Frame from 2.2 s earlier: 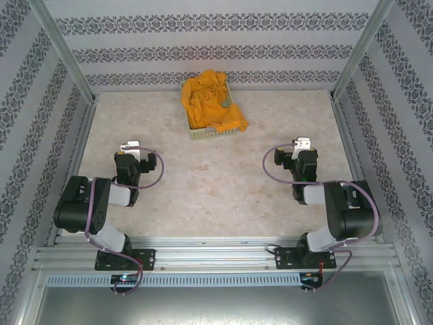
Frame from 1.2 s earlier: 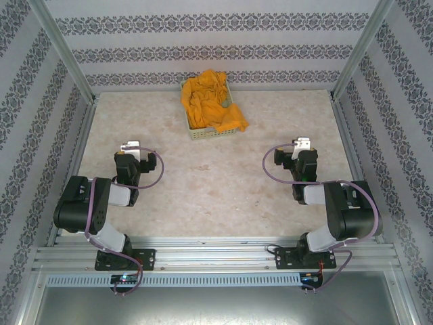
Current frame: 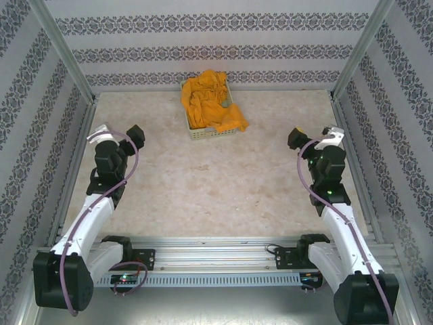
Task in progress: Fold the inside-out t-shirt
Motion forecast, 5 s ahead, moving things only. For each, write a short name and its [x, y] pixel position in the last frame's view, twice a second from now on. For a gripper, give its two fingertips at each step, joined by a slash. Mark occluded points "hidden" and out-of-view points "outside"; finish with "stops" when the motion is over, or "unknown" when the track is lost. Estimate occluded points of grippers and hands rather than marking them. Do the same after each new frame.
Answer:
orange t-shirt: [210, 103] [210, 103] [210, 103] [211, 103] [214, 103] [221, 105] [257, 120] [250, 115] [233, 105] [201, 145] [181, 169]
light green plastic basket: [209, 109] [209, 109] [209, 109] [209, 109] [211, 109] [218, 111] [252, 124] [260, 126] stops
robot's left gripper: [113, 138]/[134, 127] [163, 124]/[185, 118] [186, 109]/[207, 107] [196, 106]/[214, 108] [196, 112]/[208, 113] [212, 115]/[212, 115] [255, 130]/[255, 130] [259, 89]/[259, 89] [218, 39]/[219, 39] [180, 93]/[180, 93] [158, 141]/[158, 141]
robot's right gripper: [297, 128]/[320, 136] [275, 142]/[296, 148] [265, 149]/[287, 154] [265, 153]/[288, 157] [267, 155]/[289, 160] [275, 155]/[297, 162] [284, 159]/[307, 168] [286, 162]/[309, 171] [277, 158]/[300, 166] [241, 155]/[265, 155] [199, 162]/[221, 158]

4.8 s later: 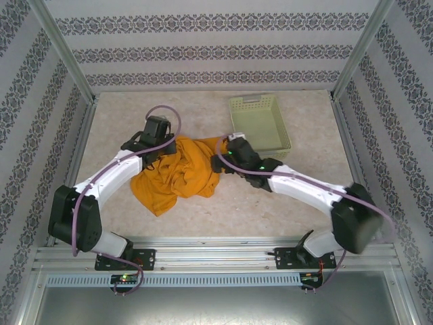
orange t-shirt: [181, 169] [189, 166] [227, 153] [242, 152] [233, 162] [234, 163] [235, 163] [235, 163] [235, 164] [224, 166] [221, 167]
light green plastic basket: [260, 125] [265, 123] [286, 113] [300, 114] stops
robot's left gripper: [168, 142]/[168, 142] [161, 149]/[161, 149] [212, 147]/[212, 147] [225, 139]/[225, 139] [192, 149]/[192, 148] [192, 163]/[206, 164] [216, 174]/[230, 179] [232, 178]/[236, 180] [200, 169]/[200, 169] [172, 164]/[172, 164] [164, 165]/[164, 165]
robot's right gripper: [216, 159]/[239, 156] [201, 162]/[218, 161] [248, 149]/[263, 153] [258, 144]/[276, 151] [240, 167]/[259, 169] [246, 167]/[246, 167] [234, 161]/[234, 161] [233, 162]/[233, 162] [240, 156]/[255, 157] [269, 158]/[284, 164] [278, 160]/[280, 161]

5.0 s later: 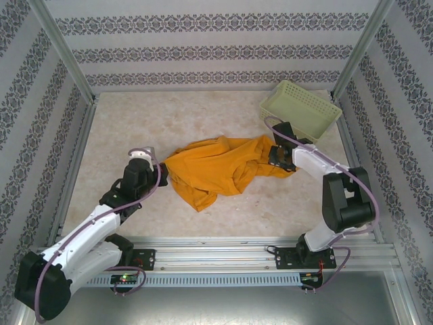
orange t-shirt: [221, 167] [223, 172] [224, 177] [225, 179] [225, 179] [225, 179] [219, 166] [220, 171] [214, 160] [214, 158] [211, 169]
robot's left gripper: [164, 165]/[164, 165] [134, 123]/[134, 123] [155, 153]/[163, 151] [165, 177]/[181, 176] [177, 183]/[184, 182] [180, 177]/[180, 177] [145, 134]/[145, 134] [146, 142]/[146, 142] [137, 129]/[137, 129] [89, 113]/[89, 113] [119, 80]/[119, 80]
robot's right gripper: [278, 161]/[280, 161] [323, 127]/[323, 127] [295, 160]/[295, 160] [293, 162]/[293, 162] [294, 162]/[294, 162] [294, 163]/[294, 163] [308, 151]/[308, 151] [300, 158]/[300, 158] [298, 143]/[298, 143] [355, 123]/[355, 123] [315, 83]/[315, 83]

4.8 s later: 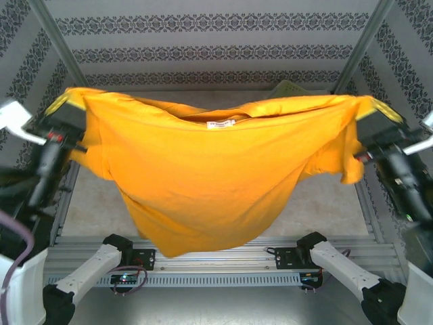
orange t-shirt: [213, 160] [209, 182] [205, 171] [201, 162] stops
robot's left gripper: [80, 90]/[80, 90] [139, 104]/[139, 104] [144, 114]/[144, 114] [145, 100]/[147, 98] [135, 106]/[149, 97] [151, 154]/[167, 146] [153, 190]/[170, 184] [152, 186]/[167, 178] [140, 180]/[158, 171] [137, 179]/[155, 171] [137, 181]/[155, 173]
robot's right gripper: [363, 98]/[363, 98] [270, 93]/[270, 93] [248, 90]/[248, 90] [248, 85]/[253, 86] [243, 86]/[260, 90] [240, 153]/[259, 151] [236, 203]/[255, 199] [225, 207]/[243, 203] [203, 218]/[219, 211] [204, 219]/[215, 214] [207, 216]/[214, 213]

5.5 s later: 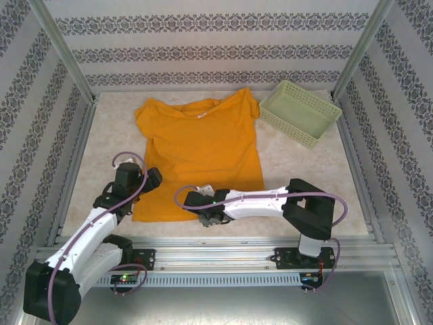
orange t-shirt: [200, 160] [200, 157] [201, 155] [201, 153] [201, 151] [201, 149] [200, 147] [200, 147] [200, 146] [201, 142] [202, 140]
robot's left gripper: [137, 182]/[156, 173] [138, 183]/[156, 174] [143, 182]/[161, 175] [182, 188]/[198, 192] [200, 190]/[212, 194] [211, 183]/[222, 186] [199, 177]/[208, 178] [194, 173]/[202, 174] [201, 166]/[212, 167] [196, 160]/[212, 159] [197, 145]/[214, 142]
robot's right gripper: [208, 216]/[214, 213] [211, 213]/[213, 213] [214, 197]/[215, 196] [208, 163]/[208, 163] [205, 160]/[205, 160] [204, 155]/[204, 155] [207, 152]/[207, 152] [214, 150]/[214, 150] [197, 153]/[197, 153] [199, 147]/[199, 147] [202, 145]/[202, 145]

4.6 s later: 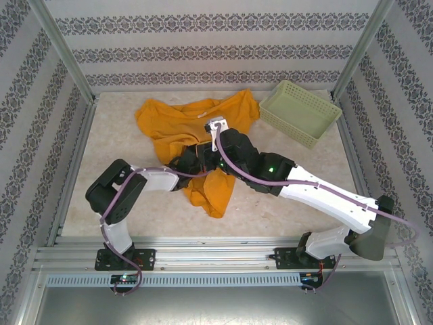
orange t-shirt: [202, 142] [202, 139] [203, 137] [198, 159] [200, 166] [198, 165] [191, 162] [195, 162] [198, 171] [207, 160] [207, 167]
robot's left gripper: [198, 156]/[214, 155] [199, 143]/[216, 141] [201, 139]/[207, 138] [192, 161]/[192, 161] [198, 164]/[198, 164] [193, 158]/[194, 158] [145, 131]/[145, 131] [163, 164]/[163, 164] [165, 171]/[165, 171] [148, 169]/[149, 169] [152, 183]/[154, 182]
robot's right gripper: [199, 147]/[199, 147] [202, 144]/[202, 144] [208, 138]/[208, 138] [230, 121]/[230, 121] [235, 102]/[235, 102] [227, 104]/[227, 104] [267, 137]/[267, 137] [247, 149]/[263, 151] [195, 155]/[211, 154] [231, 129]/[231, 129] [250, 158]/[250, 158]

